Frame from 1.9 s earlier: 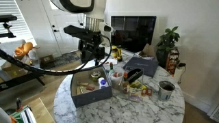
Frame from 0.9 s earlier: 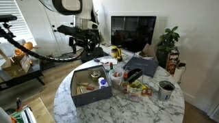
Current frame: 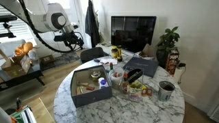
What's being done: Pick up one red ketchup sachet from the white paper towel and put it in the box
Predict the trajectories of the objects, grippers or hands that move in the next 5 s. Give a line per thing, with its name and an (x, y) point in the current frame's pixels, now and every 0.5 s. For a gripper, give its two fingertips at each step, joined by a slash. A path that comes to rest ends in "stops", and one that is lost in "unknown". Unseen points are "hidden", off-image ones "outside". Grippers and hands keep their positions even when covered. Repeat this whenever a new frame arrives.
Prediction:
gripper: (82, 49)/(73, 50) (89, 50)/(81, 49) (101, 51)/(94, 49) (101, 52)/(95, 50) (100, 57)/(94, 54) (101, 59)/(97, 56) (103, 58)/(99, 55) (109, 63)/(105, 59) (105, 63)/(102, 61) (106, 62)/(103, 60) (107, 65)/(103, 62)

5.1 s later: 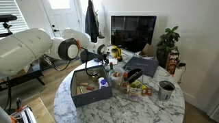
red ketchup sachet: (106, 63) (106, 63) (106, 63) (106, 63) (107, 62) (108, 57) (111, 47) (114, 46) (115, 46) (108, 48) (101, 50)
gripper: (107, 65)/(103, 62) (106, 65)/(103, 63) (107, 64)/(105, 62) (107, 65)/(105, 63) (106, 63)/(106, 63) (108, 55)/(108, 55) (111, 47)/(111, 47) (112, 43)/(112, 43) (114, 41)/(114, 41) (112, 40)/(112, 40) (106, 44)/(106, 44)

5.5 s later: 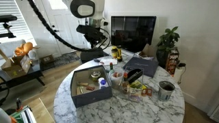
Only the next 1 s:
red ketchup sachet: (94, 52) (94, 63) (95, 75)
gripper: (93, 48)/(93, 48) (84, 60)/(84, 60) (88, 74)/(88, 74)

